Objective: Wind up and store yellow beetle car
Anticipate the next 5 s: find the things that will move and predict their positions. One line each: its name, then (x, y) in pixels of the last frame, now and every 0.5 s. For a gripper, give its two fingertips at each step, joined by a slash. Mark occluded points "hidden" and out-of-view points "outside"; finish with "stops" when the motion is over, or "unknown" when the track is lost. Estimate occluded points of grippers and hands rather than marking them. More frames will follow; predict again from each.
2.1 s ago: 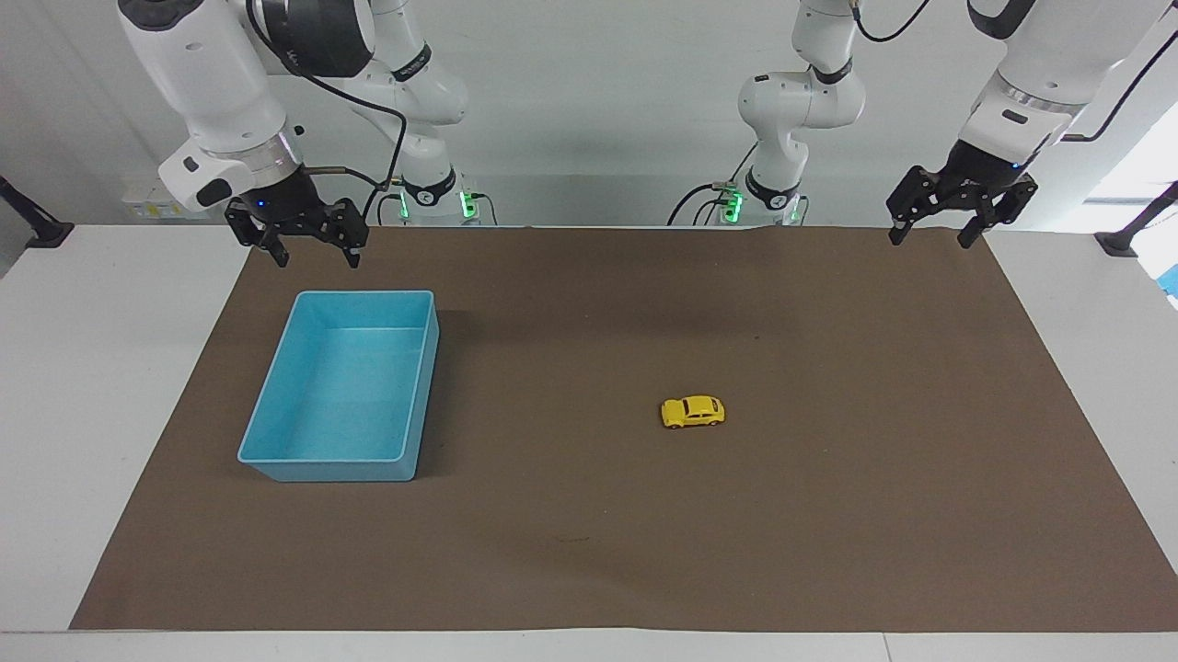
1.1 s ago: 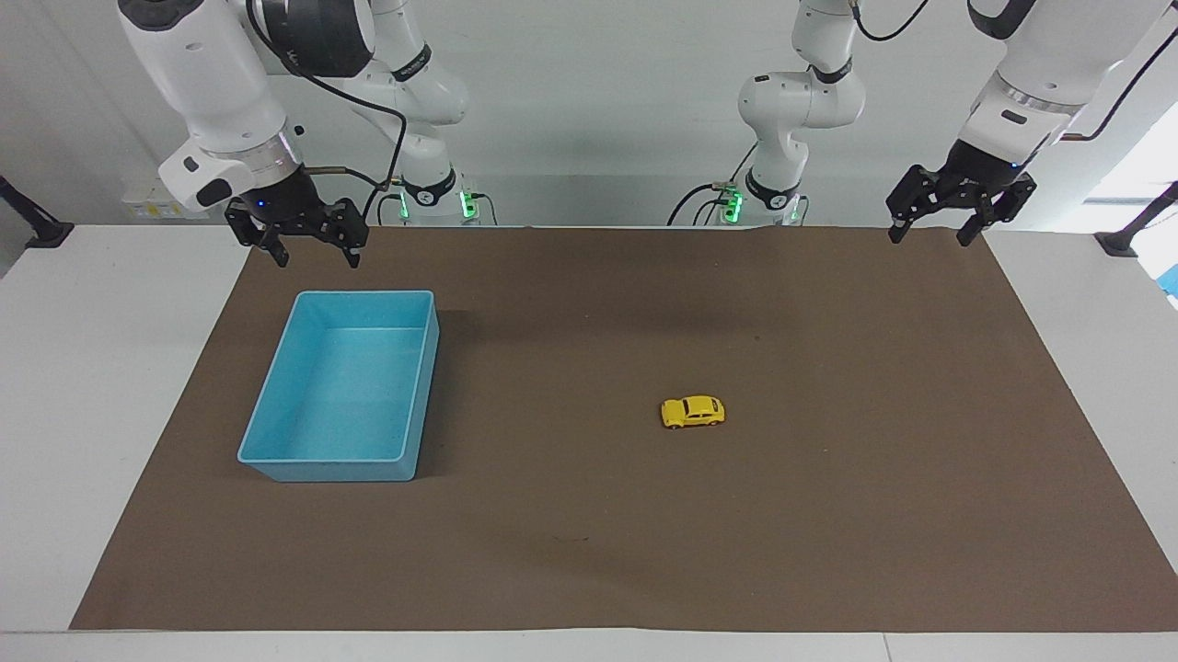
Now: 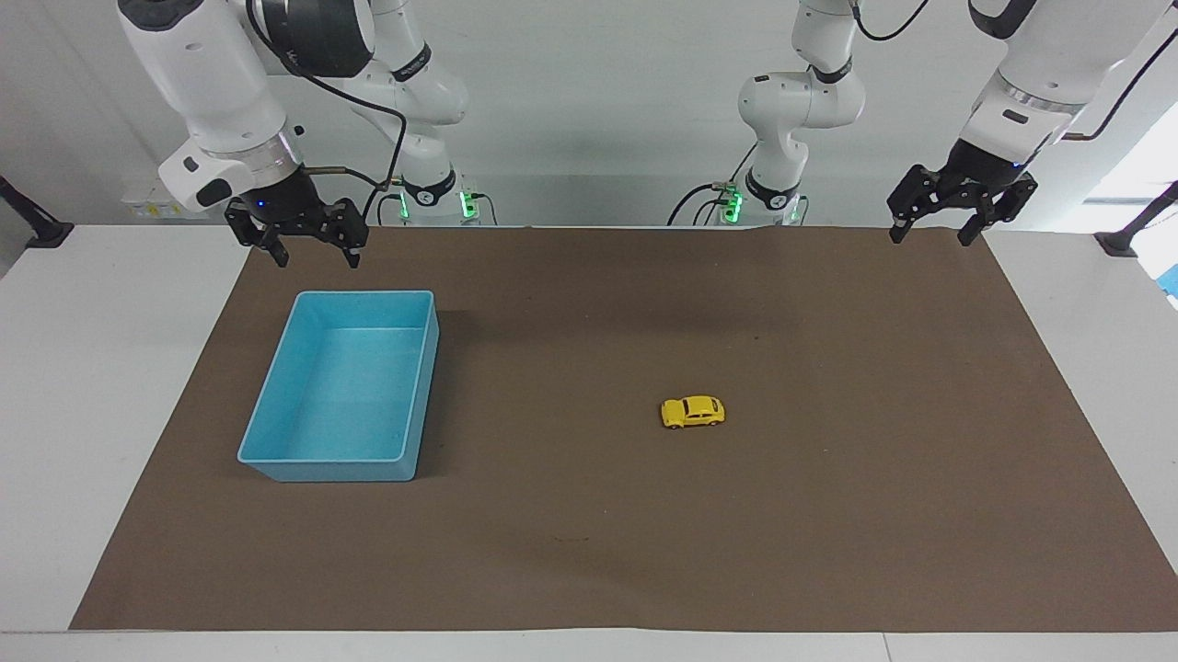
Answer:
robot's left gripper: (900, 238)/(964, 239) (897, 238)/(961, 239) (895, 238)/(959, 240) (895, 238)/(959, 240) (895, 238)/(959, 240) (895, 238)/(959, 240) (894, 238)/(958, 240) (887, 242)/(949, 242) (880, 254)/(936, 245) (876, 270)/(920, 248) (841, 307)/(865, 271)

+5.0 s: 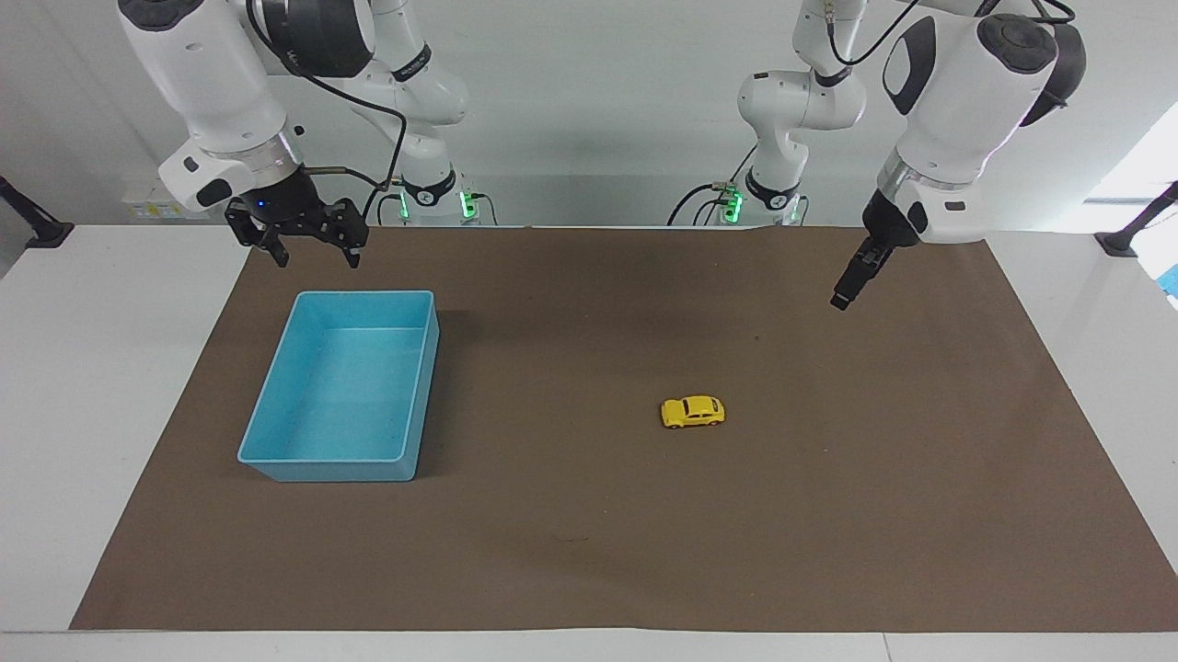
yellow beetle toy car: (692, 412) (692, 412) (692, 412) (692, 412) (692, 412) (692, 411) (690, 408) (693, 406) (719, 407) (759, 410) (770, 412)
robot's left gripper: (842, 306)/(867, 270) (795, 346)/(799, 301) (735, 394)/(733, 347) (724, 412)/(711, 365) (710, 422)/(693, 378) (709, 426)/(694, 384) (703, 418)/(699, 397) (705, 418)/(701, 397) (732, 419)/(727, 397) (775, 422)/(771, 400) (784, 423)/(780, 401)

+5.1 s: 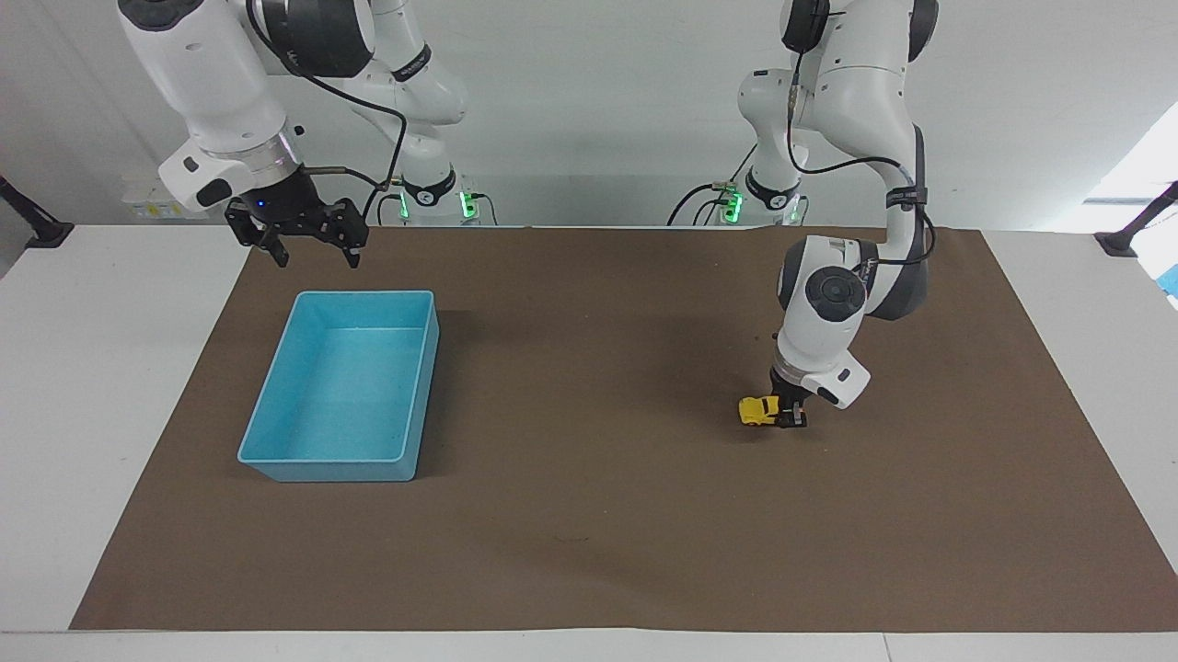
yellow beetle toy car: (771, 412) (737, 409) (603, 404) (461, 399) stops
robot's left gripper: (784, 423)/(780, 401) (814, 441)/(800, 396) (824, 442)/(808, 396) (860, 451)/(838, 404) (918, 439)/(897, 393) (941, 410)/(936, 367) (924, 397)/(939, 357) (913, 380)/(948, 346) (899, 353)/(956, 333) (876, 324)/(942, 320) (866, 295)/(930, 296)
robot's right gripper: (287, 261)/(353, 262) (287, 261)/(353, 262) (287, 261)/(353, 262) (287, 261)/(353, 262) (287, 261)/(353, 262) (291, 263)/(357, 264) (292, 264)/(359, 262) (312, 262)/(377, 263) (355, 253)/(410, 273) (390, 267)/(426, 304) (425, 299)/(444, 343)

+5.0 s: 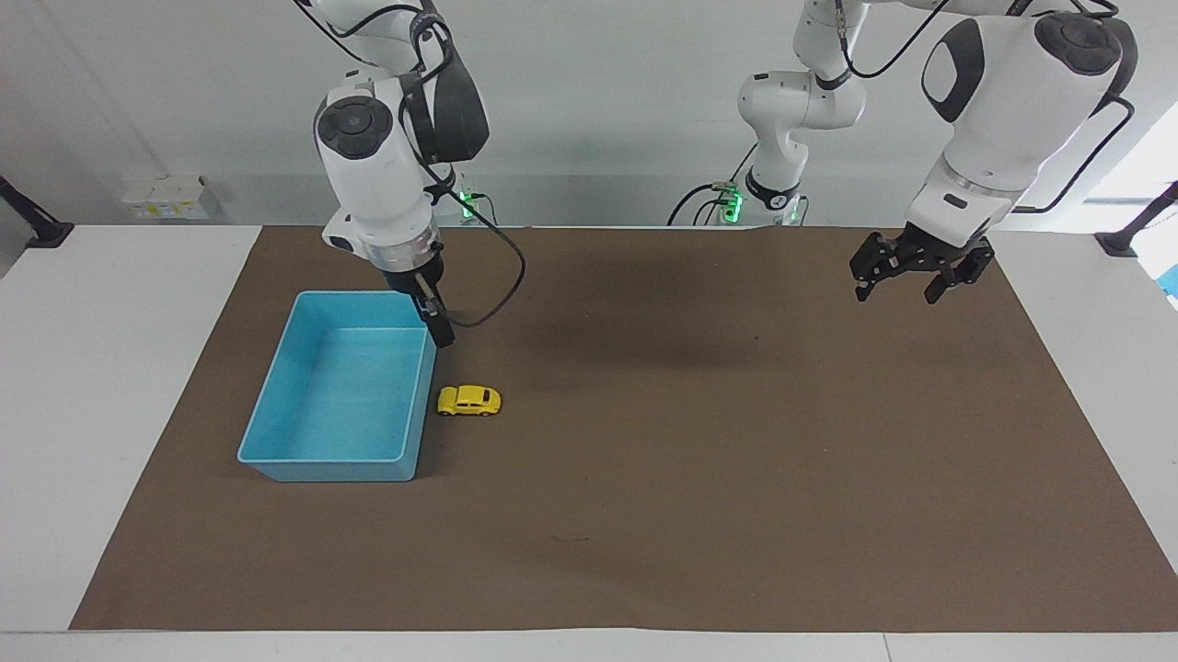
yellow beetle toy car: (469, 399) (469, 399) (469, 399) (469, 399) (469, 399) (469, 399) (473, 399) (476, 389) (486, 368) (481, 329) (466, 296)
robot's left gripper: (865, 296)/(929, 297) (868, 258)/(933, 259) (869, 258)/(934, 260) (873, 258)/(937, 260) (886, 260)/(950, 260) stops
robot's right gripper: (424, 298)/(443, 342) (444, 321)/(447, 367) (458, 342)/(455, 387) (476, 361)/(473, 403) (477, 373)/(474, 414) (469, 390)/(466, 412) (472, 391)/(470, 411) (472, 385)/(471, 406) (485, 358)/(483, 381) (481, 320)/(482, 342) (462, 287)/(471, 307)

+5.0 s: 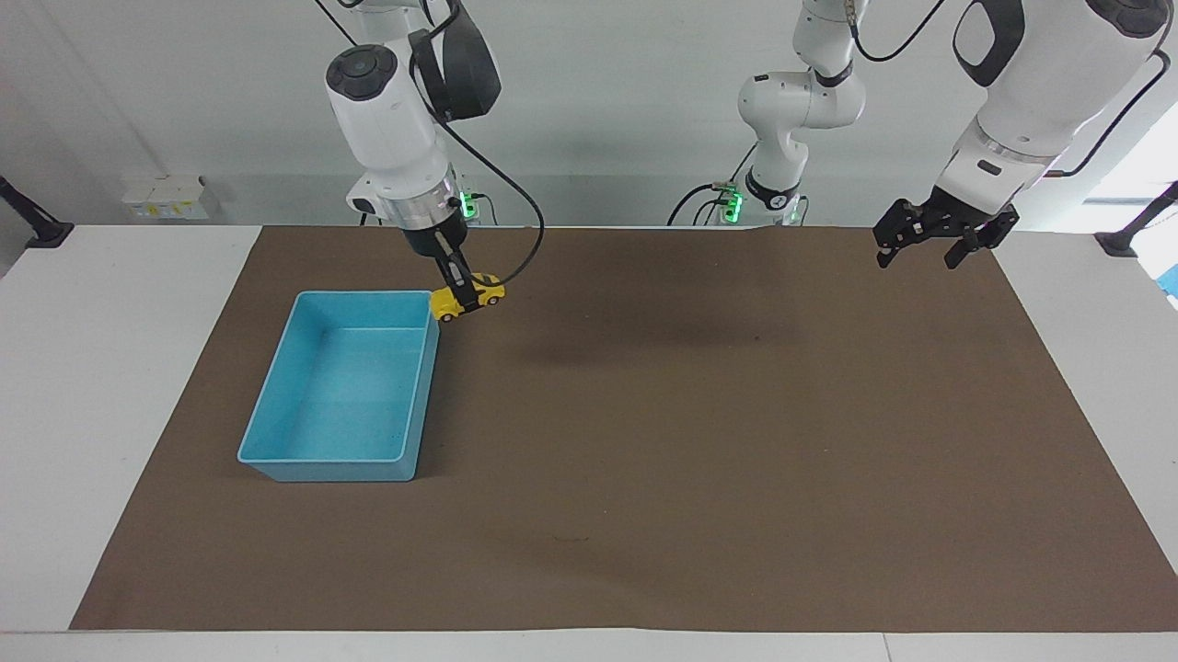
yellow beetle toy car: (468, 296) (417, 293) (366, 296) (338, 300) (335, 315) (348, 339) (350, 360) (359, 375) (365, 380) stops
robot's right gripper: (463, 288)/(471, 308) (408, 284)/(423, 300) (356, 287)/(375, 300) (326, 289)/(351, 296) (329, 305)/(357, 307) (341, 332)/(367, 333) (341, 354)/(366, 354) (349, 369)/(373, 368) (356, 374)/(380, 374) (358, 375)/(382, 375) (342, 374)/(390, 373)

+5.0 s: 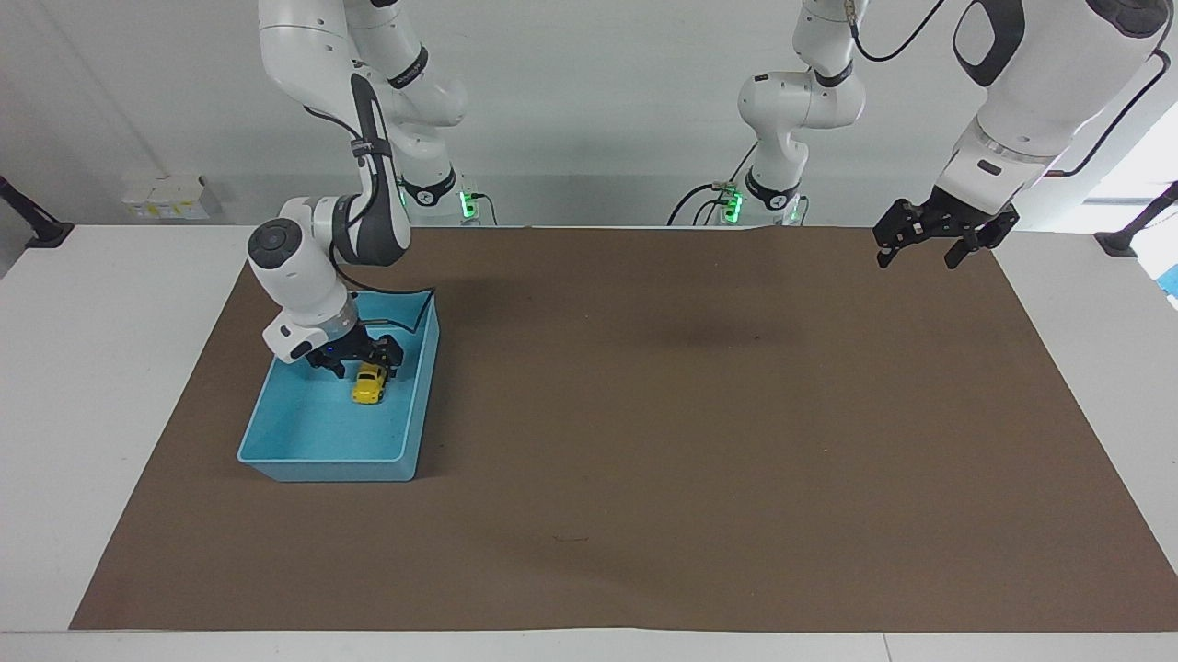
robot's right gripper: (343, 374)/(391, 373) (325, 378)/(378, 374) (322, 359)/(377, 359) (309, 337)/(367, 339) (309, 314)/(368, 315) (303, 306)/(363, 307) (300, 291)/(360, 292) (296, 261)/(359, 262) (287, 246)/(350, 248) stops

